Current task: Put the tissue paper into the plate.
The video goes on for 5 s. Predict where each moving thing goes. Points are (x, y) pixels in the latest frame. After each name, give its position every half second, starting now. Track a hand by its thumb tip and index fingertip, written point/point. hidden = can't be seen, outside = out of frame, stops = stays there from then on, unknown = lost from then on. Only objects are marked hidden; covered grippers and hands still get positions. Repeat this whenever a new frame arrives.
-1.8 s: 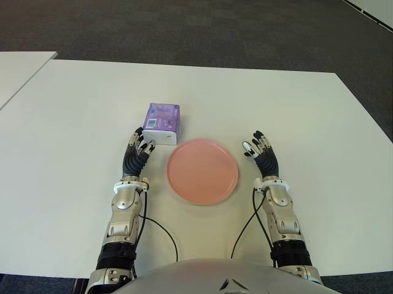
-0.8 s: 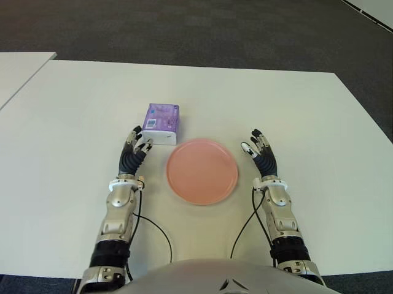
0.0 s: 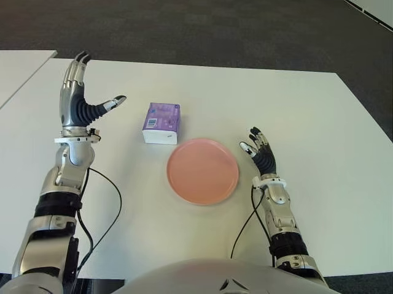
left robot hand: (125, 97)/(90, 56) (127, 84)/(94, 34) (166, 116)/(162, 72) (168, 126)/(171, 86) (170, 136)/(180, 100) (171, 135)/(181, 100) (169, 130)/(178, 97) (166, 130)/(175, 97) (164, 130)/(172, 97) (163, 134)/(171, 103) (163, 138)/(170, 109)

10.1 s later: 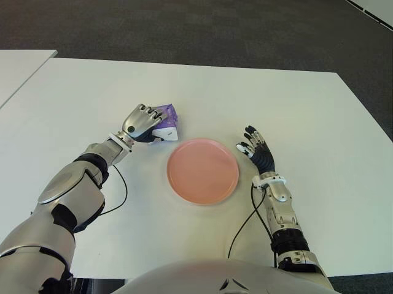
purple tissue pack: (161, 123) (162, 119) (161, 79) (174, 51) (205, 110) (212, 162) (208, 168) (209, 163) (209, 162) stops
left robot hand: (163, 139)/(167, 117) (165, 135)/(165, 111) (170, 101)/(158, 70) (178, 88)/(165, 43) (198, 141)/(197, 98) (202, 182)/(214, 151) (199, 187)/(212, 161) (201, 183)/(216, 159) (199, 183)/(217, 156) (196, 184)/(218, 154) (193, 185)/(219, 151)

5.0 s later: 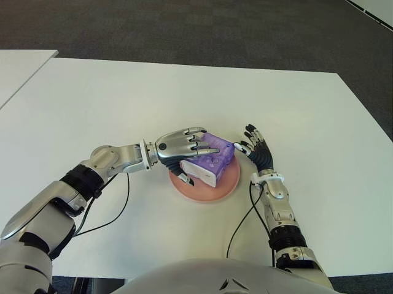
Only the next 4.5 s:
left robot hand: (193, 185)/(219, 151) (197, 172)/(218, 131) (188, 137)/(201, 86) (147, 83)/(164, 36) (114, 62)/(111, 41) (163, 123)/(153, 106) (161, 129)/(153, 116) (160, 128)/(152, 115) stops

